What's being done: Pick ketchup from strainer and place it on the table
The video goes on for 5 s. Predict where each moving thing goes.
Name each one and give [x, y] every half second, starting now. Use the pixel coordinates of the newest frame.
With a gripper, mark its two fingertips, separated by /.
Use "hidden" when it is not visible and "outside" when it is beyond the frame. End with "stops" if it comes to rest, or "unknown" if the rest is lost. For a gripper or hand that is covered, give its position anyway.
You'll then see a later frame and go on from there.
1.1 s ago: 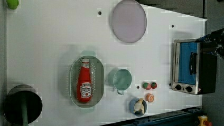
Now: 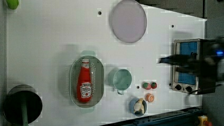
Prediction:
red ketchup bottle: [84, 83] [84, 83] [84, 83] [84, 83] [84, 83] [85, 82] [90, 86] [99, 88] [124, 77] [160, 50] [178, 49]
black robot gripper: [159, 61]/[171, 68] [127, 72]/[139, 77] [95, 83]/[107, 85] [81, 89]/[92, 90] [79, 89]/[91, 89] [78, 86]/[90, 87] [82, 90]/[95, 91] [90, 93]/[105, 94] [115, 81]/[131, 84] [152, 50]/[166, 58] [172, 47]/[184, 56]

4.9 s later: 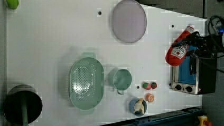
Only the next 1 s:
red ketchup bottle: [180, 47] [174, 55] [161, 60]
black robot gripper: [173, 45]/[185, 54] [169, 53]/[179, 61] [157, 58]/[166, 65]

